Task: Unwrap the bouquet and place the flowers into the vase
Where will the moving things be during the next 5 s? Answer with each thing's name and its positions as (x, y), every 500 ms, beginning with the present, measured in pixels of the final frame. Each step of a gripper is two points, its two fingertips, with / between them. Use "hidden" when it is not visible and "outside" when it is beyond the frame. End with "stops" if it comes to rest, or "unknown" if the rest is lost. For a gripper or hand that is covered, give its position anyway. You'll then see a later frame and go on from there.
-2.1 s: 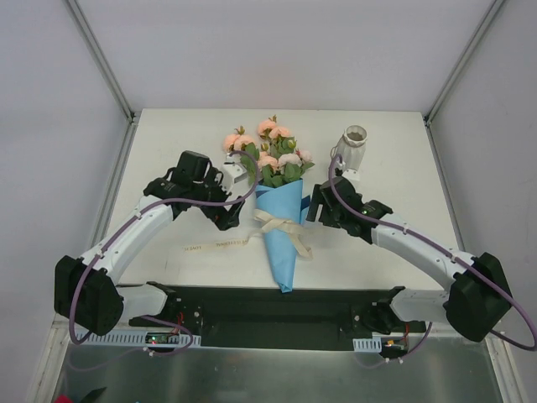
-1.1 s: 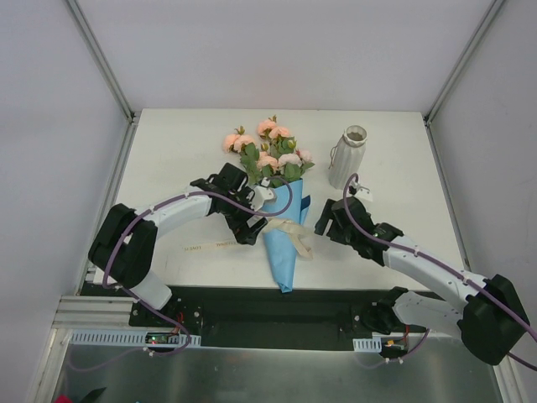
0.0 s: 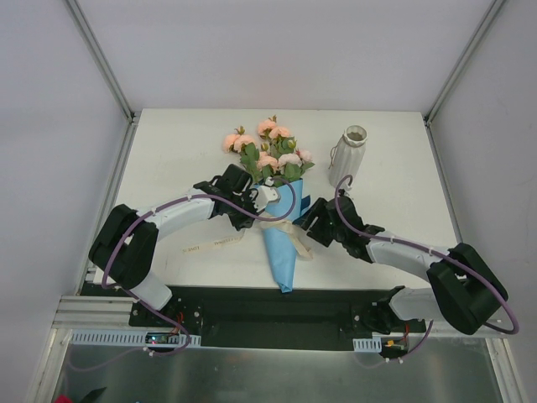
cream ribbon: (265, 232) (265, 232) (264, 231) (264, 231) (264, 230) (264, 230) (262, 229) (256, 227) (244, 224) (232, 220) (260, 227)
robot's left gripper: (251, 224)/(251, 226) (249, 223)/(249, 224) (247, 221)/(248, 222) (248, 220)/(248, 221) (248, 220)/(248, 221) (248, 218)/(249, 220) (247, 218)/(248, 219) (226, 195)/(227, 196) (162, 177)/(164, 178) (139, 174)/(170, 186) (153, 197)/(182, 208)
robot's right gripper: (294, 222)/(307, 233) (295, 226)/(301, 231) (294, 228)/(303, 233) (294, 229)/(297, 230) (291, 230)/(308, 235) (292, 230)/(298, 232) (297, 227)/(298, 227) (324, 218)/(324, 218) (392, 207)/(392, 207) (336, 214)/(369, 210) (280, 280)/(296, 252)

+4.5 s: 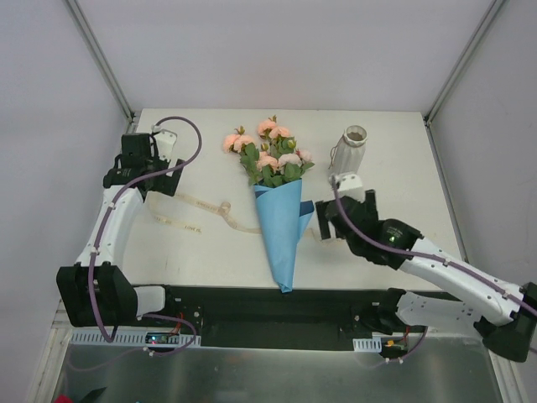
cream ribbon: (231, 220) (262, 228) (271, 229) stops
blue wrapping paper: (282, 227) (282, 227) (282, 226) (282, 225) (278, 220) (274, 217) (274, 217) (275, 216) (270, 213) (256, 223) (261, 227)
long peach flower stem: (254, 181) (254, 181) (254, 181) (254, 180) (253, 174) (253, 171) stops
short peach flower stem: (273, 196) (273, 196) (273, 196) (273, 194) (271, 189) (270, 187) stops
robot's left gripper: (140, 174)/(171, 185) (154, 200)/(182, 210) (153, 199)/(182, 210) (153, 200)/(182, 210) (153, 199)/(182, 210) (156, 196)/(185, 208) (157, 198)/(185, 209) (156, 197)/(185, 209) (156, 196)/(184, 208) (156, 188)/(185, 201) (190, 184)/(214, 203)
robot's right gripper: (327, 220)/(359, 212) (280, 280)/(294, 253) (276, 283)/(288, 256) (276, 276)/(287, 250) (271, 251)/(292, 229) (274, 266)/(293, 242) (264, 271)/(276, 244) (261, 255)/(274, 231) (275, 234)/(301, 218) (298, 246)/(329, 235) (310, 224)/(345, 229)

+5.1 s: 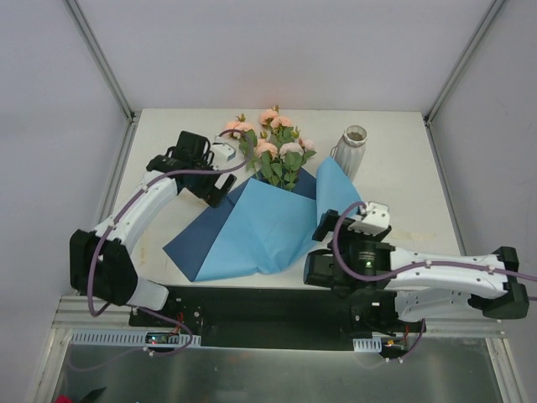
blue wrapping paper: (264, 227) (265, 229) (270, 230) (271, 230) (274, 229) (286, 236) (288, 262) (288, 274) stops
pale pink flower stem: (290, 183) (290, 183) (290, 183) (290, 183) (290, 183) (290, 183) (290, 183) (290, 183) (290, 183) (291, 183) (294, 171)
robot's left gripper: (200, 184)/(223, 202) (238, 186)/(254, 196) (239, 193)/(253, 202) (249, 198)/(250, 198) (266, 199)/(267, 200) (252, 273)/(251, 276) (257, 244)/(247, 272) (209, 202)/(222, 210) (193, 194)/(210, 202) (189, 194)/(206, 202) (187, 195)/(205, 203)
robot's right gripper: (325, 214)/(359, 222) (356, 182)/(388, 195) (368, 175)/(401, 187) (367, 176)/(401, 188) (357, 167)/(395, 179) (343, 162)/(378, 166) (298, 253)/(325, 244) (287, 194)/(307, 191) (285, 193)/(300, 191) (289, 197)/(294, 197) (294, 190)/(294, 190)

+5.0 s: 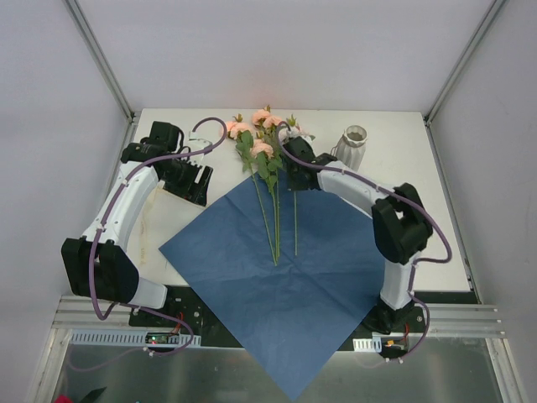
pale pink flower stem: (294, 170) (311, 76) (386, 30) (382, 46) (370, 81) (368, 101) stops
long peach flower stem: (250, 169) (250, 169) (250, 169) (250, 169) (250, 169) (250, 169) (250, 169) (250, 169) (244, 170) (243, 128) (307, 32)
robot's left gripper: (187, 194)/(205, 203) (183, 188)/(203, 196) (184, 187)/(203, 194) (184, 187)/(203, 194) (182, 185)/(203, 194) (179, 188)/(203, 198) (177, 191)/(202, 200) (175, 192)/(199, 202) (173, 195)/(198, 205) (167, 197)/(192, 207) (165, 194)/(190, 205)
robot's right gripper: (294, 186)/(295, 186) (308, 116)/(309, 116) (379, 52)/(380, 52) (378, 59)/(379, 59) (357, 97)/(372, 96) (309, 119)/(337, 112) (247, 180)/(264, 169) (246, 199)/(261, 191) (256, 196)/(258, 195) (249, 183)/(249, 183) (300, 77)/(301, 77)

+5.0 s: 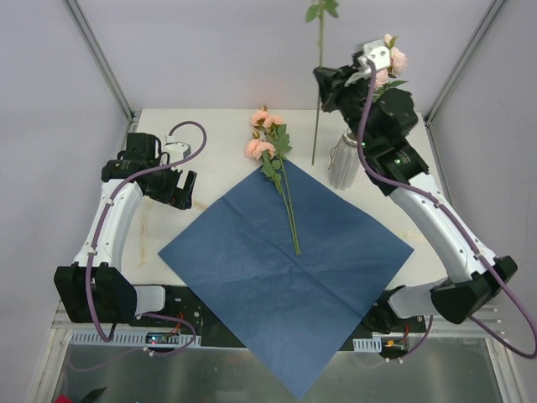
long peach flower stem: (321, 29) (360, 15) (371, 37) (344, 62) (334, 71) stops
short peach flower stem: (274, 182) (274, 182) (274, 182) (274, 182) (274, 182) (274, 182) (274, 182) (273, 181) (273, 181) (272, 181) (279, 170)
robot's right gripper: (316, 68)/(317, 68) (362, 44)/(363, 44) (368, 69)/(368, 69) (358, 103)/(381, 104) (297, 130)/(317, 125) (278, 186)/(289, 181) (270, 191)/(281, 186) (270, 190)/(281, 186) (272, 186)/(282, 181) (274, 191)/(283, 186) (274, 187)/(274, 187)

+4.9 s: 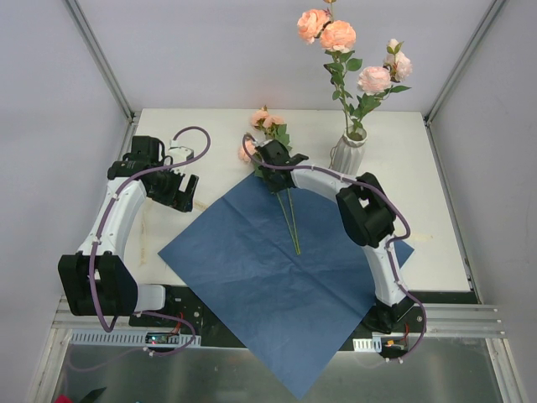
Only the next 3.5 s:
short peach flower stem: (269, 182) (320, 115) (370, 48) (377, 50) (376, 59) (371, 82) (366, 107) (363, 118)
robot's right gripper: (275, 188)/(275, 188) (266, 140)/(267, 140) (364, 47)/(365, 47) (377, 56)/(378, 56) (376, 67)/(377, 67) (350, 91)/(380, 87) (285, 134)/(306, 126) (272, 161)/(288, 155)

